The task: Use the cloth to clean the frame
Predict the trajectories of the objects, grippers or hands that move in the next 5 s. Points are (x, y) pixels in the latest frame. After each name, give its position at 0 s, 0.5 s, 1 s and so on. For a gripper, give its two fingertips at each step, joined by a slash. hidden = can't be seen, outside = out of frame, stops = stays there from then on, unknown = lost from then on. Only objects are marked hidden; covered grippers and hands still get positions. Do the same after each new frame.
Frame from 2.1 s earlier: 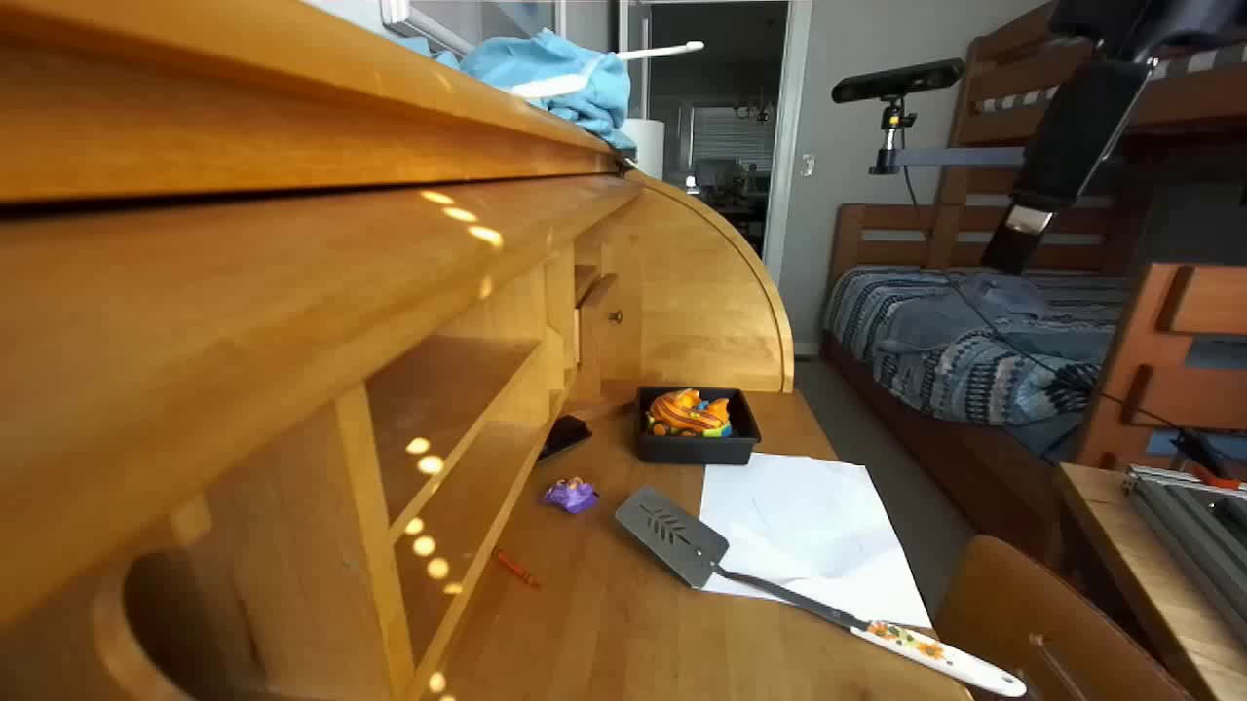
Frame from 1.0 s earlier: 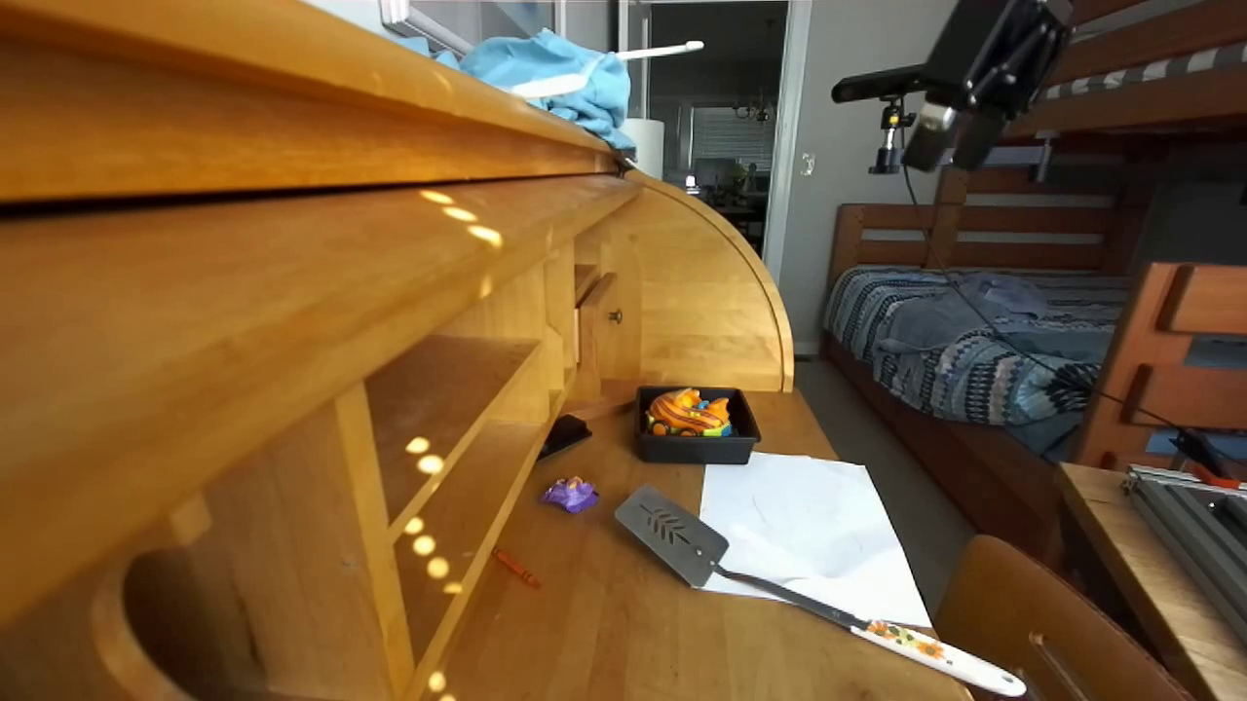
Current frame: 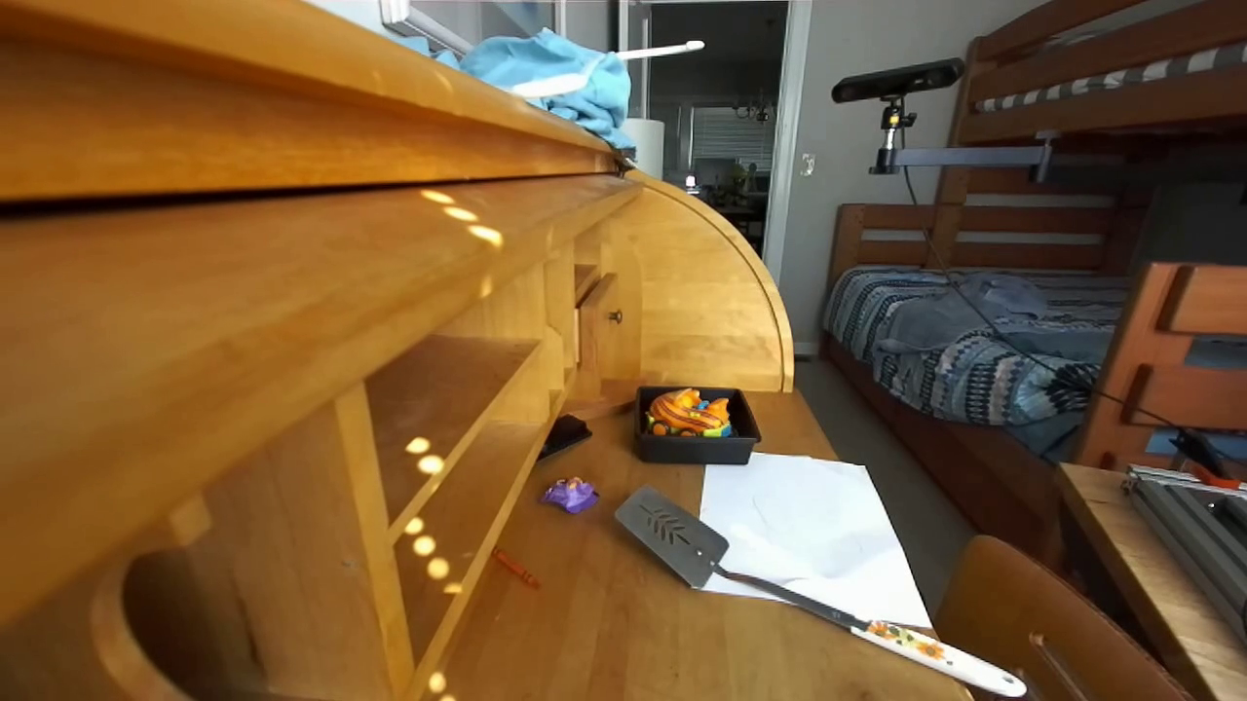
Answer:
light blue cloth: (542, 84) (542, 84) (542, 84) (542, 84) (542, 84) (541, 84) (540, 84) (539, 83) (531, 70) (524, 57) (528, 54)
white plastic hanger: (575, 64) (575, 64) (575, 64) (575, 64) (575, 64) (573, 65) (571, 66) (568, 66) (560, 67) (551, 68) (572, 90)
gripper: outside outside (765, 24)/outside (716, 42)/outside (695, 59)/(633, 12) (639, 120)/(581, 73) (590, 118)/(532, 66) (564, 118)/(537, 94) (555, 113)/(550, 109) (537, 12)/(533, 7) outside

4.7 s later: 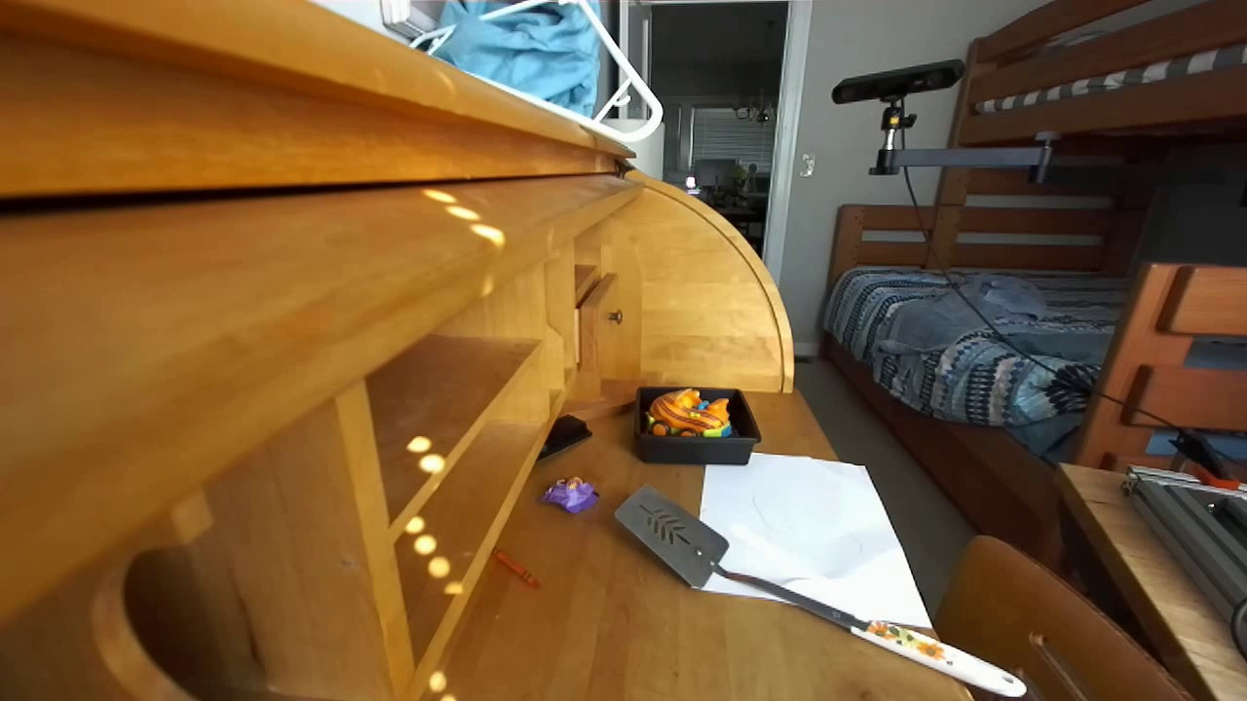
light blue cloth: (520, 53) (532, 55) (544, 59) (558, 77) (568, 88) (553, 68) (528, 53) (515, 29) (491, 20) (473, 14) (516, 18)
white plastic hanger: (551, 68) (582, 100) (612, 129) (639, 131) (657, 134) (653, 138) (651, 140) (658, 131) stops
gripper: outside outside (555, 24)/(550, 21) (579, 116)/(575, 113) (595, 113)/(590, 111) (552, 50)/(547, 46) outside outside outside outside outside

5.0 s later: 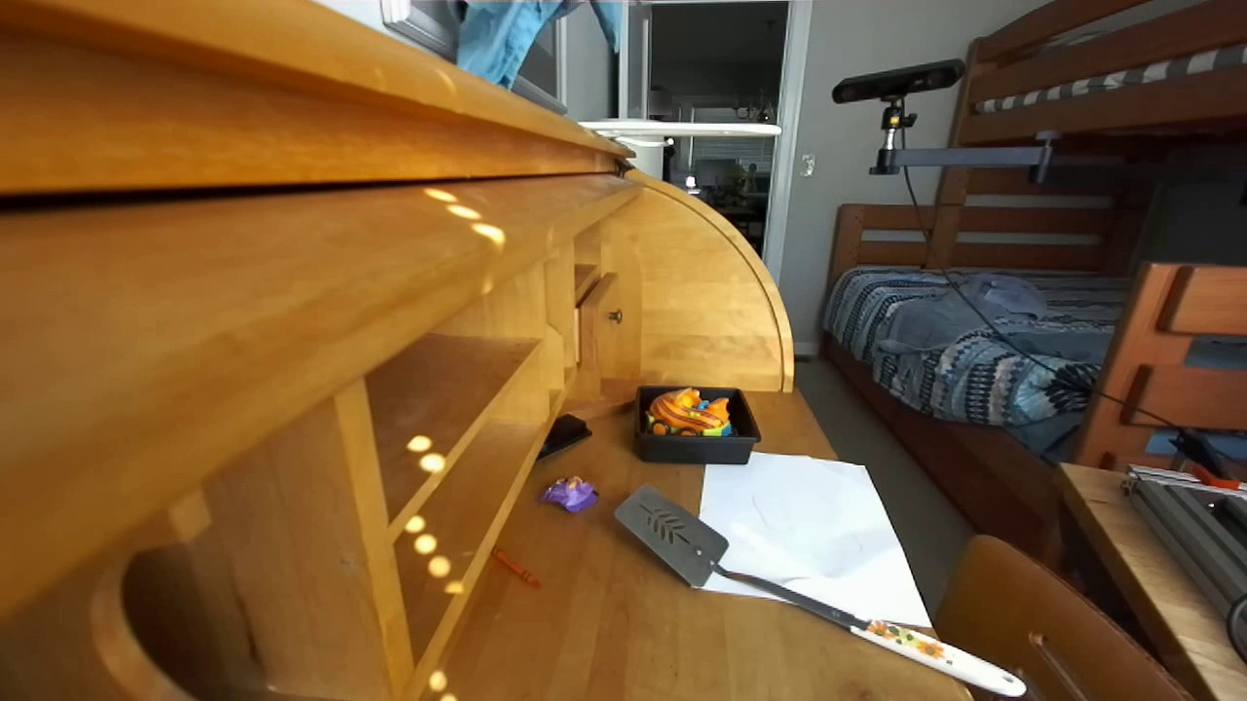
light blue cloth: (516, 18) (549, 27) (555, 27) (469, 9) (493, 18) (532, 29) (573, 40) (503, 26) (401, 8) (422, 12) (488, 22)

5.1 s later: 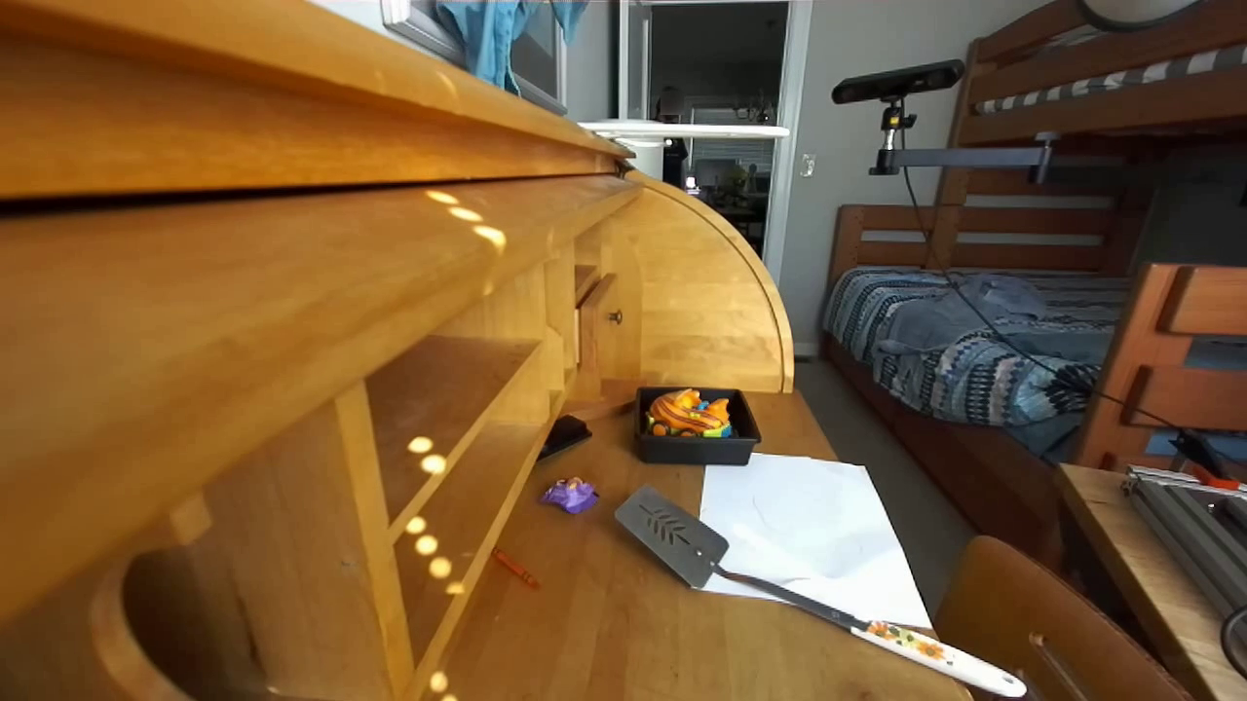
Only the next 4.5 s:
light blue cloth: (497, 23) (429, 14) (459, 20) (513, 31) (545, 42) (544, 54) (551, 68) stops
gripper: outside outside outside outside outside outside (580, 30)/(559, 8) outside outside outside

